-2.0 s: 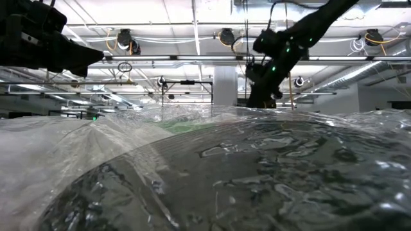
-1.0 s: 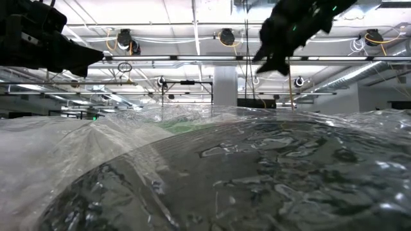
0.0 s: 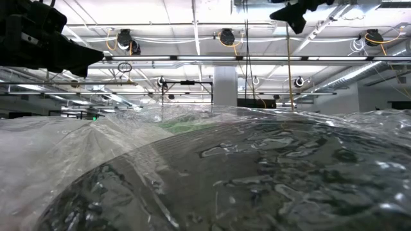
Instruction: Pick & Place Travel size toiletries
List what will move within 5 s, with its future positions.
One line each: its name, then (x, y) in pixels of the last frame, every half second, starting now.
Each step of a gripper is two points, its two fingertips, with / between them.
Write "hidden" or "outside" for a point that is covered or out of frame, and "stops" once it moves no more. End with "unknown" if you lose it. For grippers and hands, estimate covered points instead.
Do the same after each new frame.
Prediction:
black oval item in clear bag: hidden hidden hidden hidden hidden hidden (260, 87) (256, 100) (252, 112) hidden hidden
flat cardboard-backed toiletry pack: hidden hidden hidden hidden hidden hidden (258, 32) (272, 54) (286, 75) hidden hidden
robot's right gripper: (272, 2)/(270, 16) (257, 44)/(255, 56) (268, 57)/(260, 66) (269, 99)/(253, 111) (283, 169)/(268, 169) (272, 174)/(269, 173) (250, 40)/(248, 46) (236, 30)/(235, 35) (275, 90)/(271, 95) (285, 110)/(273, 125) (284, 128)/(270, 137)

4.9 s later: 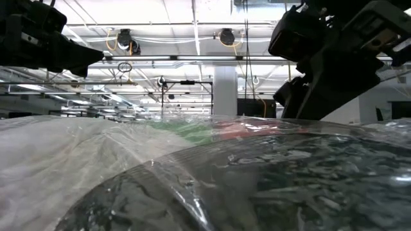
black oval item in clear bag: hidden hidden hidden (261, 128) (253, 127) (244, 127) hidden hidden hidden hidden hidden
robot's right gripper: (285, 122)/(272, 131) (280, 153)/(267, 159) (280, 148)/(279, 148) (255, 61)/(255, 61) (232, 70)/(232, 70) (243, 113)/(243, 113) (240, 111)/(243, 112) (230, 29)/(229, 37) (347, 17)/(321, 43) outside outside/(392, 198)

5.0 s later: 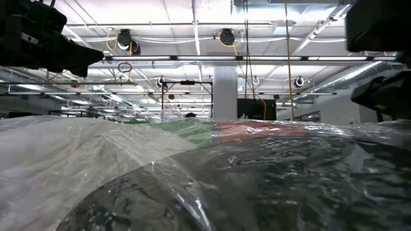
small toiletry tube: hidden hidden hidden hidden (249, 95) (244, 108) (241, 117) hidden hidden hidden hidden
robot's right gripper: outside/(392, 198) (388, 197)/(380, 195) (306, 44)/(303, 49) (233, 78)/(234, 80) (236, 89)/(238, 90) (232, 103)/(234, 104) (226, 100)/(229, 101) (223, 33)/(218, 42) (299, 102)/(281, 106) (348, 159)/(301, 160) (363, 176)/(319, 174)

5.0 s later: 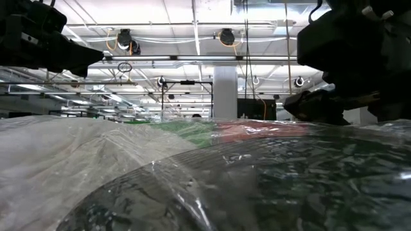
flat cardboard-backed toiletry pack: hidden hidden (335, 98) (258, 68) (238, 103) hidden hidden hidden hidden hidden hidden
robot's right gripper: (363, 176)/(319, 174) (349, 189)/(338, 188) (331, 97)/(321, 100) (237, 62)/(236, 64) (240, 107)/(241, 108) (238, 124)/(241, 125) (241, 125)/(246, 125) (248, 128)/(253, 127) (255, 131)/(260, 130) (249, 135)/(254, 135) (248, 118)/(253, 119)

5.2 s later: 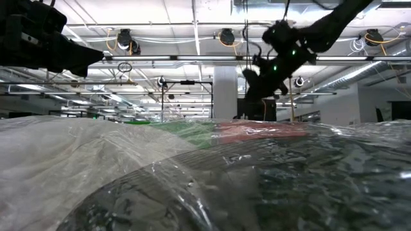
robot's left gripper: (103, 55)/(103, 55) (103, 55)/(103, 55) (103, 55)/(103, 55) (103, 55)/(103, 55) (103, 55)/(103, 55) (103, 55)/(103, 55) (103, 32)/(102, 32) (107, 42)/(107, 41) (112, 56)/(111, 56) (89, 72)/(89, 72) (65, 110)/(65, 110)
robot's right gripper: (244, 97)/(248, 98) (229, 42)/(229, 43) (279, 21)/(279, 21) (321, 15)/(321, 15) (330, 24)/(330, 24) (354, 16)/(354, 16) (373, 31)/(373, 31) (354, 54)/(354, 54) stops

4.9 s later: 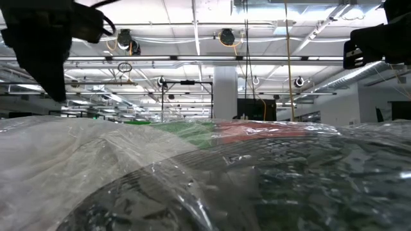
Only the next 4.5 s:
wrapped white toothbrush: hidden hidden hidden hidden hidden (111, 113) (147, 101) (183, 88) (192, 102) (193, 122)
robot's left gripper: (62, 102)/(62, 102) (73, 127)/(81, 127) (61, 153)/(73, 159) (68, 159)/(76, 161) (74, 142)/(75, 142) (105, 90)/(105, 90) (168, 33)/(168, 33) (186, 58)/(186, 58) (195, 98)/(195, 98) (191, 107)/(191, 107)

